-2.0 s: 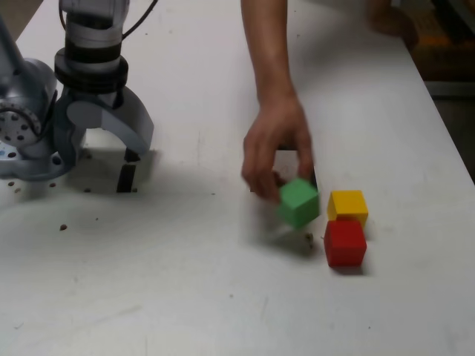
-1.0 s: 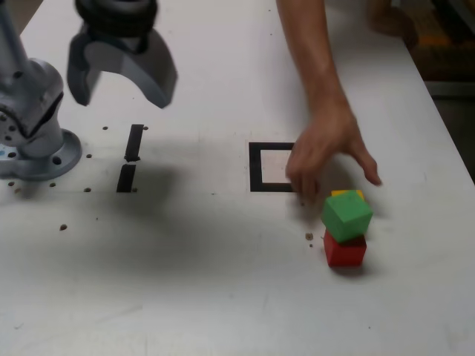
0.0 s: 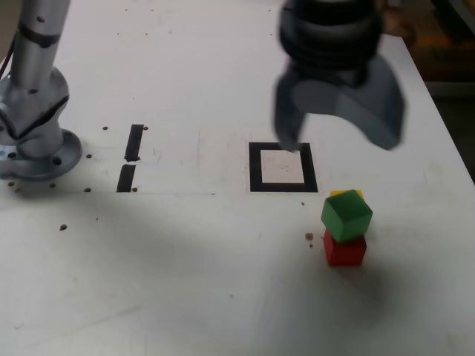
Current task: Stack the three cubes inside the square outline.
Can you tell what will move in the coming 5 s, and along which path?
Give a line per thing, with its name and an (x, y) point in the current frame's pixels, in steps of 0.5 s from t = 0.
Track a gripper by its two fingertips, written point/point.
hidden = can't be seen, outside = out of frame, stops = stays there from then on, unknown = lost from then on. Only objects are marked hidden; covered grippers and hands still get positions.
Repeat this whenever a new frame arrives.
green cube: (347, 216) (347, 216) (347, 216) (346, 216) (345, 215) (300, 181) (231, 176) (201, 193) (194, 200) (203, 204) (203, 204)
gripper: (395, 160)/(309, 137) (404, 208)/(320, 180) (373, 241)/(301, 203) (379, 251)/(313, 215) (352, 236)/(319, 218) (315, 196)/(290, 184) (240, 190)/(215, 182) (195, 207)/(173, 198) (222, 224)/(169, 206) (258, 185)/(187, 171) (324, 223)/(250, 209)

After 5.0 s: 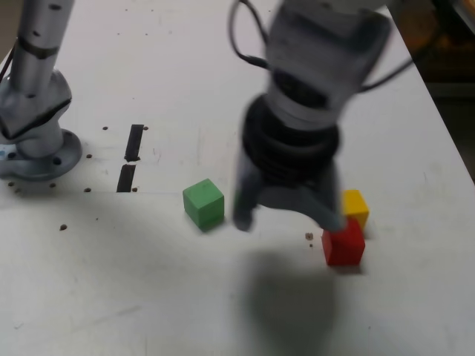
red cube: (343, 242) (343, 242) (343, 242) (343, 242) (314, 204) (273, 147) (278, 153) (281, 157) stops
gripper: (324, 223)/(250, 209) (375, 250)/(295, 239) (375, 258)/(305, 249) (367, 267)/(319, 262) (338, 252)/(311, 249) (277, 151)/(250, 147) (285, 167)/(262, 165) (292, 181)/(265, 178) (327, 155)/(263, 150) (401, 164)/(319, 157) (380, 217)/(312, 200)

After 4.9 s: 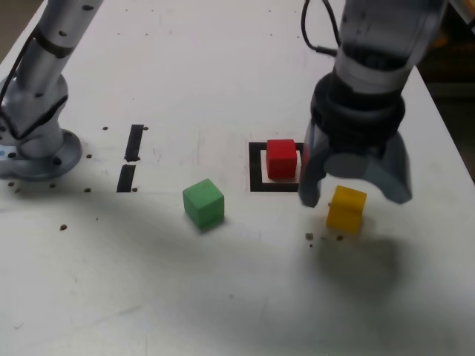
green cube: (203, 204) (203, 204) (203, 204) (203, 204) (203, 204) (203, 204) (203, 204) (203, 204) (203, 204) (203, 204) (191, 203)
yellow cube: (347, 210) (347, 210) (351, 212) (327, 183) (303, 155) (283, 134) (283, 138) stops
gripper: (391, 205)/(317, 190) (363, 219)/(317, 209) (359, 223)/(337, 219) (317, 127)/(296, 124) (293, 133)/(274, 131) (286, 147)/(267, 145) (313, 153)/(266, 149) (323, 128)/(255, 125) (251, 163)/(180, 135) (228, 211)/(170, 181) (200, 213)/(177, 201)

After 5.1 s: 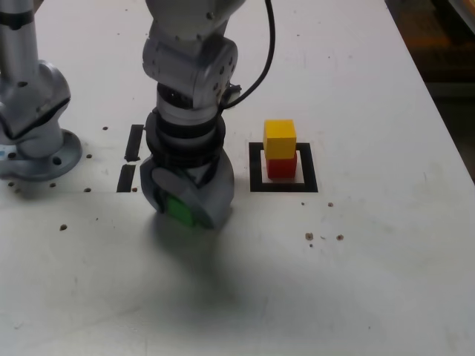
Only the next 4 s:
green cube: (186, 203) (189, 160) (233, 82) (256, 92) (270, 101) (276, 112) (278, 117) stops
gripper: (196, 213)/(177, 204) (201, 168)/(183, 160) (250, 95)/(229, 91) (265, 103)/(245, 99) (273, 116)/(254, 112) (280, 126)/(260, 122) (312, 135)/(255, 124) (314, 117)/(244, 104) (238, 69)/(163, 57)

